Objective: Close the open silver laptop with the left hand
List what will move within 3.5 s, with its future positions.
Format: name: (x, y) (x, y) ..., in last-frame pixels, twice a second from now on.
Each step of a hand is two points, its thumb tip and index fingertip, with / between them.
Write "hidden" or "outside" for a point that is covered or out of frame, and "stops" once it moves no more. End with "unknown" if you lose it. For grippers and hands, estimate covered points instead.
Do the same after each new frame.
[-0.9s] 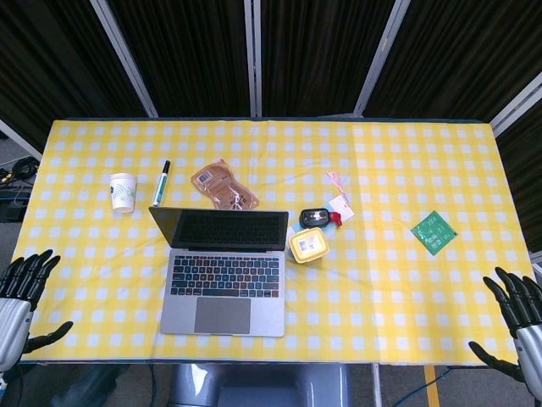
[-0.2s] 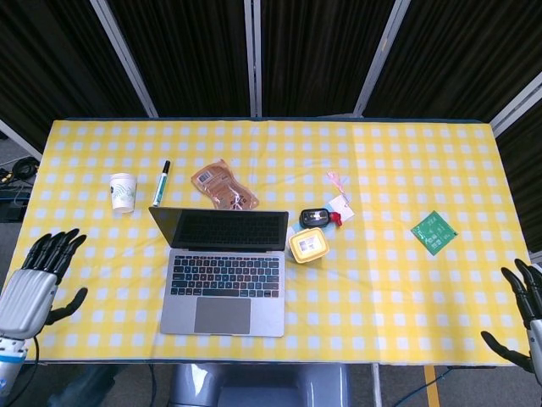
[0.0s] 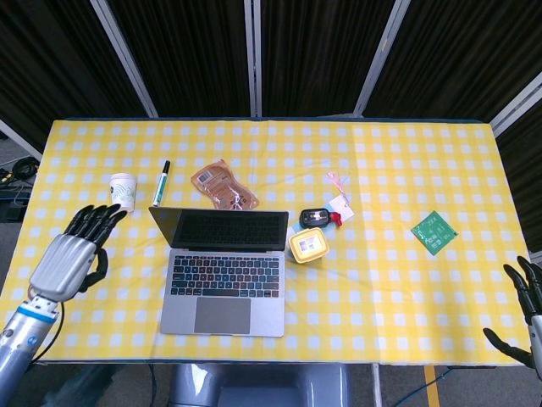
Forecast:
silver laptop: (223, 270) (223, 270) (223, 270) (223, 282) (223, 291) stops
left robot hand: (102, 249)/(126, 212) (177, 215)/(207, 183) (183, 215)/(208, 205) (176, 234)/(203, 226) (174, 264)/(202, 257) (187, 304)/(213, 301) (202, 317)/(223, 321) (206, 322)/(223, 327)
right robot hand: (484, 329)/(505, 265) (494, 321)/(517, 258) (493, 321)/(517, 256) (490, 322)/(512, 258) (488, 323)/(509, 259) stops

